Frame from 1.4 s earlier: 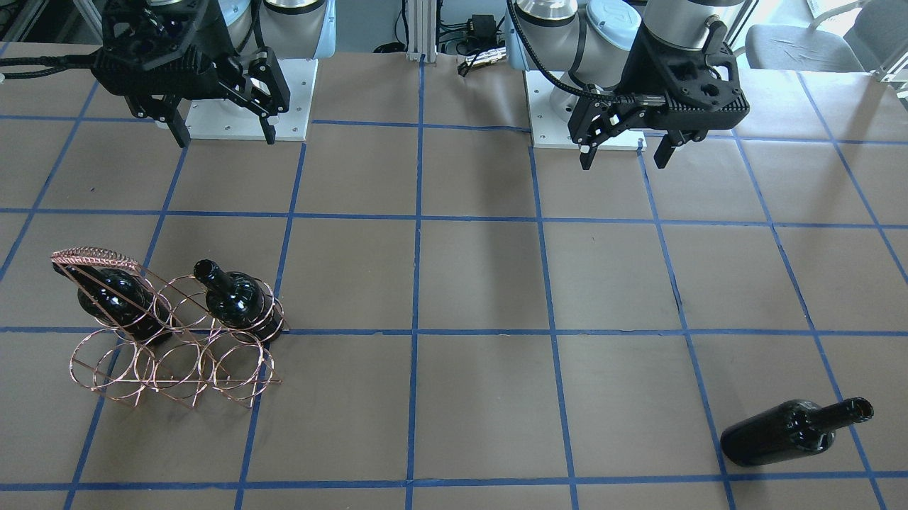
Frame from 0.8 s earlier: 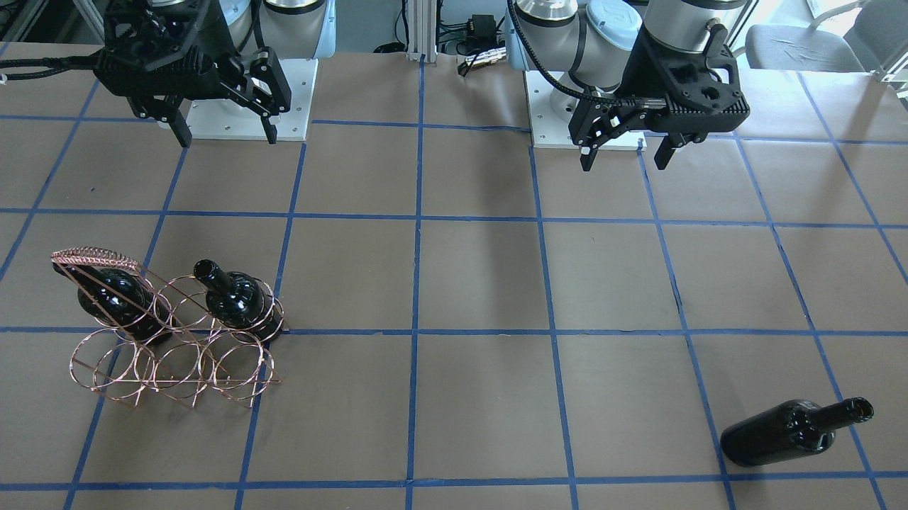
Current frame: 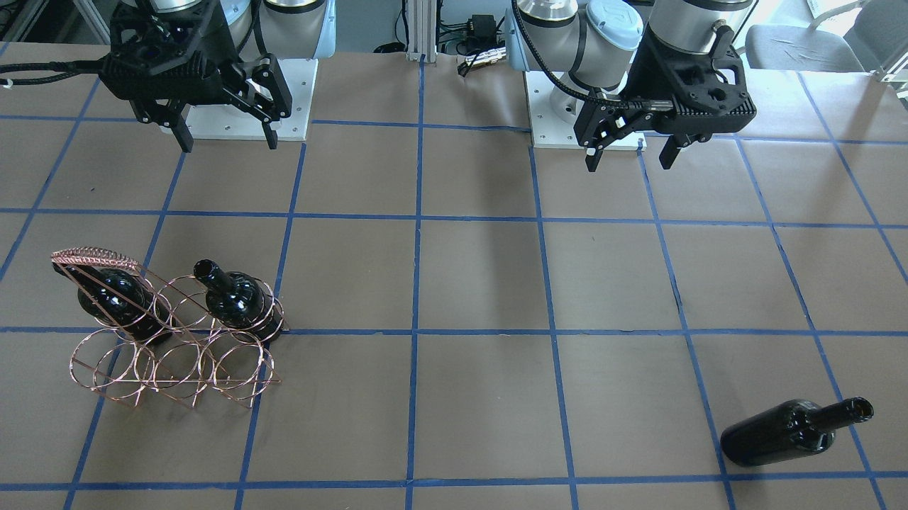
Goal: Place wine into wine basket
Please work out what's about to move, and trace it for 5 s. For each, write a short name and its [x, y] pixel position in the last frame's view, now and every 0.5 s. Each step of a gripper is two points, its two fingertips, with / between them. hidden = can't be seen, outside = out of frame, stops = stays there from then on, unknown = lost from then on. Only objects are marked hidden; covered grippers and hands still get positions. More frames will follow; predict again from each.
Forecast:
dark wine bottle: [789, 432] [789, 432] [789, 432] [789, 432] [789, 432] [789, 432] [789, 432] [789, 432] [786, 428] [706, 397] [595, 351]
robot's left gripper: [660, 165]/[593, 167] [670, 167]/[603, 170] [779, 207]/[711, 213] [889, 282]/[816, 284] [888, 368]/[819, 368] [874, 408]/[808, 407] [871, 425]/[810, 425] [847, 426]/[814, 425] [838, 422]/[815, 422] [762, 392]/[739, 393] [599, 334]/[576, 336]

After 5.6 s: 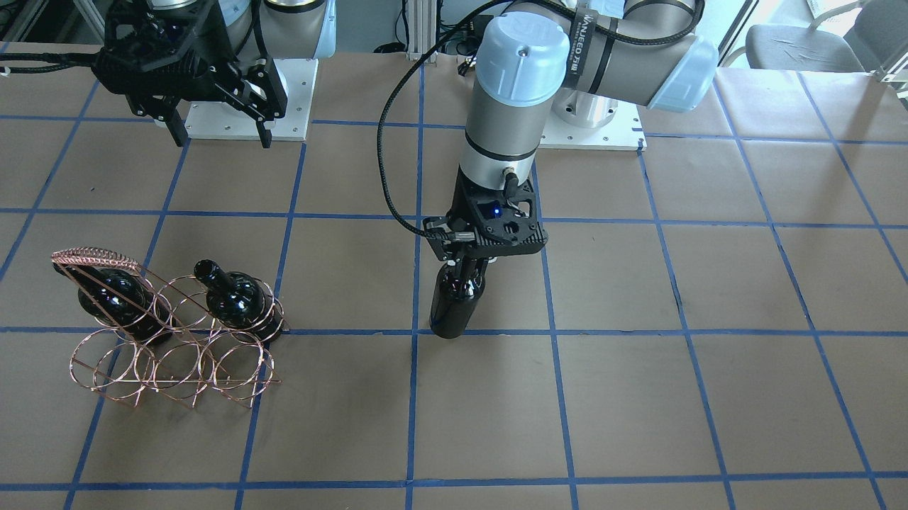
robot's left gripper: [481, 270]/[460, 271] [478, 252]/[457, 254] [469, 252]/[448, 254] [465, 256]/[441, 258] [487, 243]/[427, 246] [593, 245]/[523, 252] [748, 243]/[678, 255] [768, 213]/[701, 226] [759, 194]/[693, 207] [758, 189]/[692, 202] [759, 185]/[693, 198]
robot's right gripper: [266, 146]/[187, 144] [266, 146]/[187, 144] [266, 146]/[187, 144] [267, 146]/[189, 144] [267, 145]/[189, 143] [292, 141]/[215, 139] [386, 148]/[315, 145] [474, 209]/[408, 204] [477, 234]/[415, 229] [477, 247]/[416, 242] [471, 255]/[410, 251]

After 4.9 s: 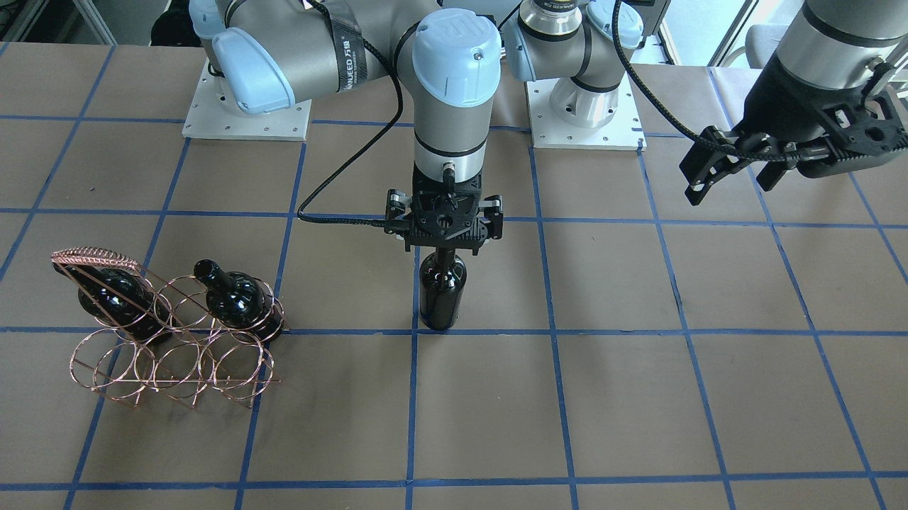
dark wine bottle: [443, 286] [443, 286] [443, 286] [443, 286] [443, 286] [443, 286] [443, 286] [443, 286] [431, 266] [415, 237] [327, 213]
robot's left gripper: [759, 186]/[693, 200] [759, 182]/[693, 195] [758, 180]/[692, 194] [758, 180]/[692, 193] [755, 179]/[689, 192] [753, 178]/[688, 192] [752, 178]/[687, 191] [752, 178]/[687, 191] [752, 178]/[687, 191] [753, 178]/[687, 191] [735, 182]/[669, 193]
robot's right gripper: [472, 253]/[411, 249] [472, 261]/[411, 257] [471, 262]/[410, 259] [467, 265]/[406, 262] [462, 266]/[405, 263] [463, 264]/[410, 261] [466, 262]/[417, 260] [462, 263]/[426, 261] [453, 259]/[432, 258] [434, 216]/[411, 215] [329, 130]/[303, 127]

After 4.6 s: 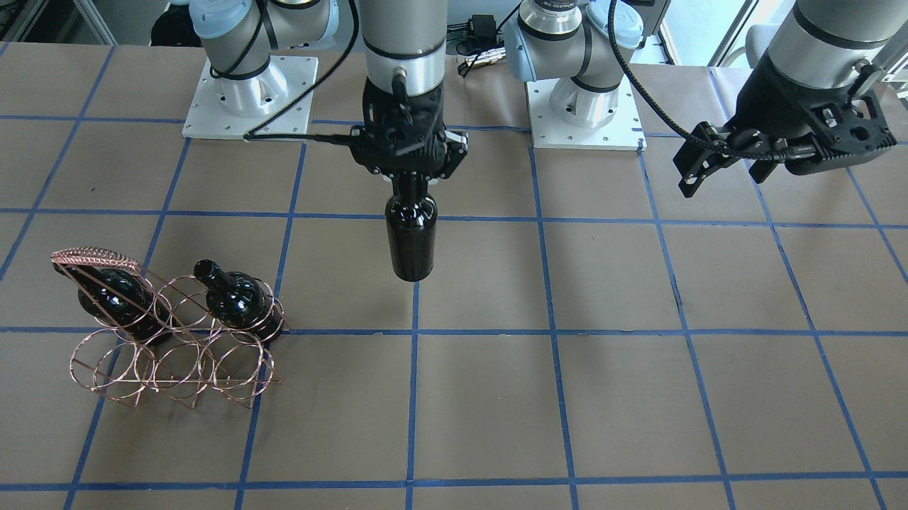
dark wine bottle: [411, 231] [302, 207] [193, 184] [139, 187] [146, 220] [153, 252] [156, 266] [159, 271] [162, 275] [167, 280] [171, 284]
robot's left gripper: [751, 178]/[686, 192] [726, 182]/[660, 193] [692, 177]/[623, 183] [689, 174]/[620, 180] stops
robot's right gripper: [421, 195]/[397, 193] [289, 116]/[262, 113] [155, 105]/[125, 101] [107, 151]/[77, 150] [114, 203]/[86, 202] [117, 220]/[89, 219] [119, 226]/[92, 225] [118, 237]/[92, 236] [121, 240]/[95, 238] [133, 243]/[107, 241] [139, 257]/[115, 255]

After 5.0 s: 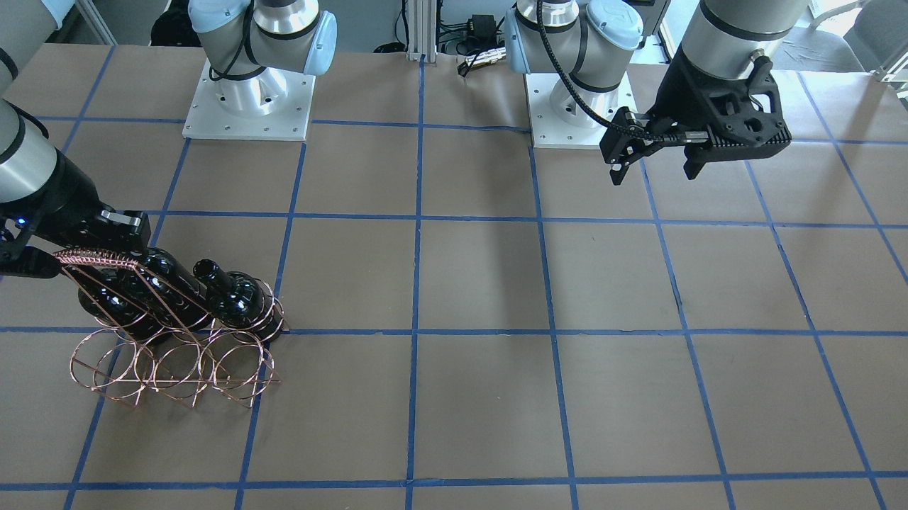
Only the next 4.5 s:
robot's left gripper: [685, 174]/[617, 179] [685, 174]/[617, 179] [685, 174]/[618, 179] [686, 173]/[618, 179] [685, 174]/[617, 180] [684, 175]/[617, 181] [684, 176]/[617, 182] [682, 176]/[614, 180] [661, 171]/[591, 172] [659, 172]/[589, 171]
robot's right gripper: [140, 257]/[116, 255] [147, 263]/[123, 261] [157, 268]/[134, 266] [163, 271]/[140, 269] [165, 273]/[142, 270] [170, 275]/[139, 272] [167, 254]/[98, 245] [194, 172]/[117, 165] [228, 143]/[150, 135] [238, 147]/[160, 141]

